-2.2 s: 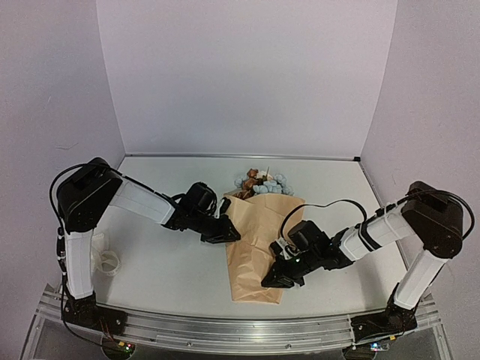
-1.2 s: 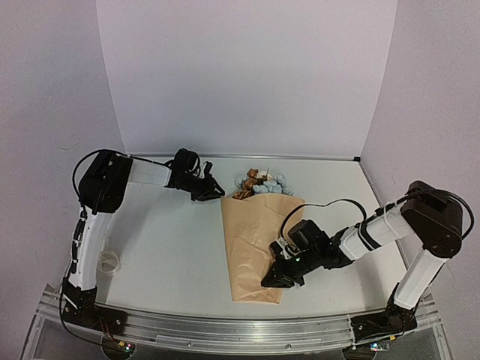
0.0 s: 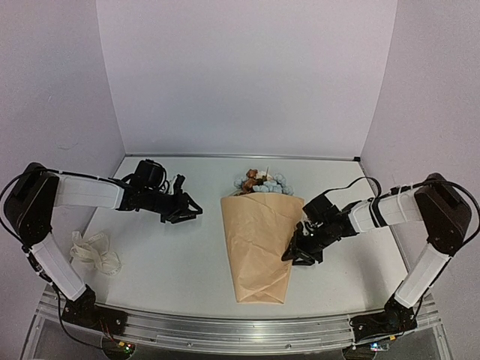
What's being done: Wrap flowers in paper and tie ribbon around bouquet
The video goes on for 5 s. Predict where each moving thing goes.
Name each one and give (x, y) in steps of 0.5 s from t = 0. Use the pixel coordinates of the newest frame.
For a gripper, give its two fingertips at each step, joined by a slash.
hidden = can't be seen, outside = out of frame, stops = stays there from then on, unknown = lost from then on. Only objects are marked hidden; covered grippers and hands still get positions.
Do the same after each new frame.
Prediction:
paper-wrapped flower bouquet: (261, 235) (257, 224) (255, 217) stops
cream printed ribbon: (95, 253) (95, 253) (95, 253) (95, 252) (104, 246) (182, 245) (215, 249) (222, 252) stops
left gripper: (203, 211)/(197, 218) (171, 215)/(154, 227) (141, 228)/(119, 243) (123, 249)/(108, 263) (146, 236)/(138, 242) (249, 228)/(245, 232) (257, 216)/(250, 223) (215, 205)/(199, 218) (154, 215)/(124, 235) (154, 218)/(126, 236) (156, 223)/(136, 234)
right gripper: (281, 259)/(292, 264) (276, 247)/(286, 251) (274, 234)/(284, 241) (280, 225)/(291, 235) (299, 225)/(308, 232) (322, 232)/(330, 236) (327, 236)/(338, 239) (306, 238)/(318, 241) (238, 243)/(250, 245) (218, 254)/(229, 253) (221, 260)/(229, 258)

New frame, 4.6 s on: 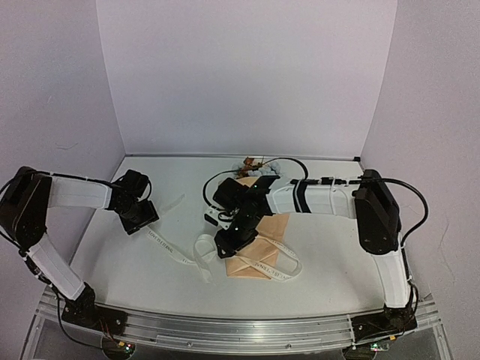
cream printed ribbon: (222, 252) (222, 252) (221, 242) (229, 229) (237, 216) (245, 203) (242, 244) (240, 277) stops
left gripper: (158, 219)/(131, 235) (155, 224)/(138, 233) (135, 217)/(129, 220) (124, 210)/(119, 213) (114, 202)/(109, 206) (103, 195)/(100, 199) (98, 218)/(91, 225) (100, 225)/(82, 242) (152, 203)/(141, 214) (202, 217)/(194, 222) (218, 227)/(207, 231)
right gripper: (220, 256)/(230, 256) (222, 261)/(228, 259) (251, 249)/(256, 251) (296, 234)/(300, 237) (342, 219)/(345, 223) (387, 204)/(390, 209) (379, 229)/(395, 233) (367, 251)/(393, 254) (316, 275)/(331, 275) (284, 275)/(295, 275) (273, 284)/(285, 283)

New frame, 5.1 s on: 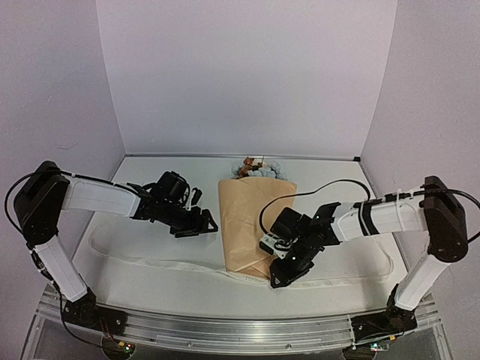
paper-wrapped flower bouquet: (255, 217) (255, 217) (255, 217) (255, 217) (255, 217) (255, 217) (254, 214) (255, 212) (257, 212) (255, 218) (252, 233)
left gripper: (218, 228)/(208, 232) (220, 227)/(209, 231) (221, 227)/(210, 230) (225, 226)/(212, 230) (229, 226)/(215, 230) (233, 225)/(220, 230) (236, 223)/(225, 227) (238, 219)/(229, 222) (239, 218)/(231, 221) (236, 224)/(227, 227) (229, 240)/(222, 243)
right gripper: (272, 286)/(283, 286) (279, 286)/(288, 287) (287, 285)/(293, 288) (282, 262)/(297, 267) (277, 237)/(301, 245) (271, 226)/(288, 238) (272, 226)/(283, 233) (274, 225)/(281, 228) (277, 223)/(283, 225) (276, 231)/(282, 232) (275, 247)/(282, 248)

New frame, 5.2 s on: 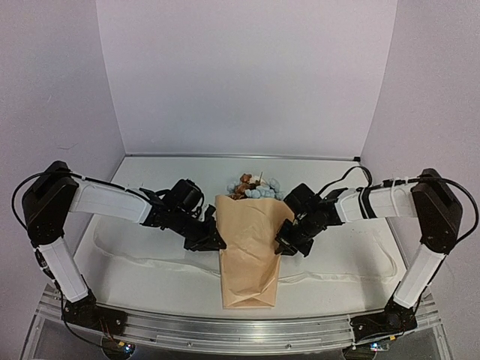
cream printed ribbon: (245, 275) (245, 277) (245, 277) (245, 277) (248, 277) (251, 277) (252, 277) (253, 276) (254, 270) (256, 256) (263, 248)
left gripper: (227, 247)/(220, 250) (215, 239)/(202, 247) (155, 241)/(128, 267) (125, 243)/(103, 269) (121, 244)/(107, 260) (118, 244)/(110, 251) (119, 240)/(112, 245) (120, 234)/(114, 239) (124, 224)/(120, 228) (131, 208)/(128, 211) (151, 199)/(148, 203)
right gripper: (275, 253)/(282, 254) (275, 256)/(293, 267) (310, 254)/(338, 260) (347, 268)/(371, 277) (349, 271)/(374, 284) (350, 273)/(375, 289) (347, 271)/(366, 288) (347, 269)/(359, 282) (351, 259)/(357, 263) (351, 237)/(356, 240) (348, 226)/(354, 230)

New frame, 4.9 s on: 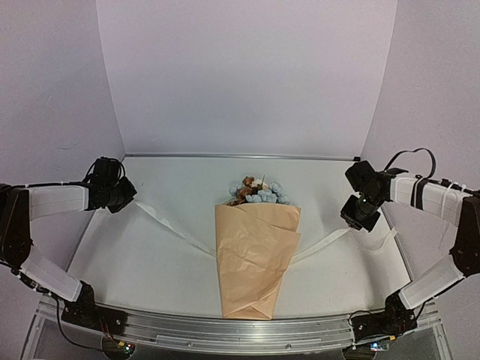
cream printed ribbon: (260, 247) (283, 248) (293, 249) (293, 250) (293, 250) (280, 254) (272, 255) stops
left gripper: (136, 196)/(133, 200) (249, 223)/(245, 226) (296, 236)/(292, 239) (298, 240)/(294, 244) (300, 244)/(297, 248) (260, 216)/(255, 221) (229, 229)/(216, 239) (217, 237)/(205, 247) (216, 246)/(203, 255) (220, 254)/(208, 259) (224, 259)/(213, 263)
right gripper: (349, 226)/(355, 229) (342, 231)/(348, 234) (335, 228)/(340, 230) (326, 219)/(332, 221) (317, 210)/(323, 212) (279, 206)/(286, 209) (278, 225)/(299, 227) (270, 223)/(291, 229) (271, 221)/(282, 225) (276, 210)/(282, 211) (266, 202)/(272, 203)

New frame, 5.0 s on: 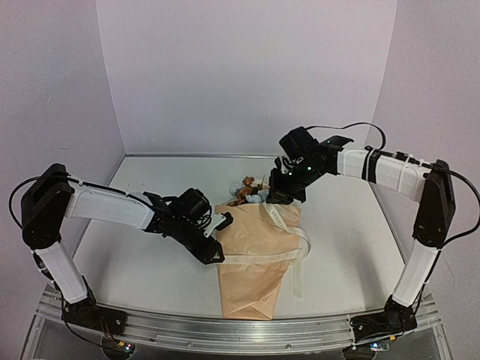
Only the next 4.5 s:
cream printed ribbon: (275, 254) (273, 252) (267, 243) (261, 242) (260, 248) stops
left gripper: (224, 259)/(212, 263) (222, 256)/(216, 259) (227, 240)/(224, 243) (231, 226)/(227, 230) (236, 223)/(233, 226) (237, 218)/(234, 222) (235, 216)/(232, 220) (234, 224)/(231, 228) (233, 237)/(230, 240) (227, 236)/(225, 240)
right gripper: (266, 202)/(272, 203) (266, 198)/(271, 201) (252, 197)/(256, 200) (246, 221)/(250, 224) (259, 249)/(264, 251) (272, 255)/(276, 256) (271, 259)/(275, 260) (269, 251)/(273, 252) (262, 248)/(266, 250) (254, 245)/(259, 246)

